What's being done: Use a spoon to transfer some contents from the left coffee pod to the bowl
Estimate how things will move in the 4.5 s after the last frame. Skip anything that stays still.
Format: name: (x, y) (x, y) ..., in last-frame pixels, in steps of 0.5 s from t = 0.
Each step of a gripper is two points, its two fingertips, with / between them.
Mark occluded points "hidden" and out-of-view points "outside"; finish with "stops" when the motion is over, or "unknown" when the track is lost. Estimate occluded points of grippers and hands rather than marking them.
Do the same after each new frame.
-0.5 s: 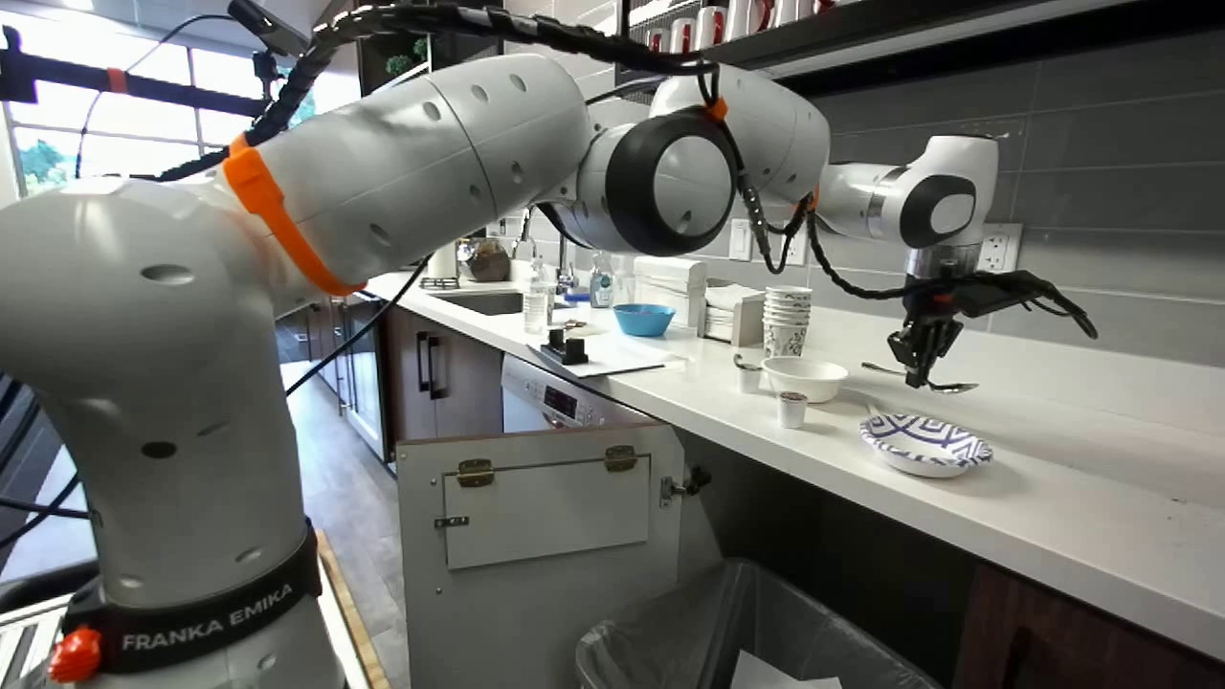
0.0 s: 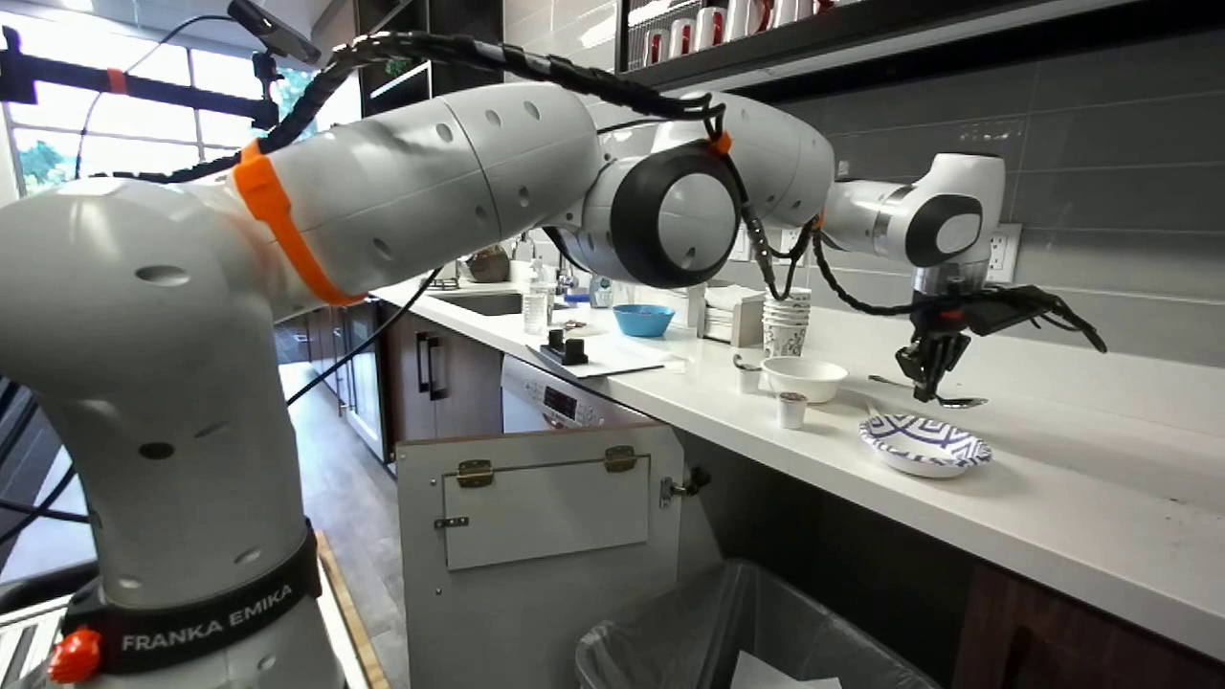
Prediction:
metal spoon: (930, 394) (930, 399) (930, 404) (930, 408) (926, 415) (926, 416) (922, 418) stops
gripper: (927, 398)/(923, 399) (926, 406)/(922, 408) (926, 412)/(922, 414) (928, 413)/(924, 414) (922, 419)/(918, 421) (921, 420)/(917, 422) (919, 421)/(912, 423) (932, 403)/(903, 414) (921, 345)/(877, 358) (942, 296)/(887, 311)

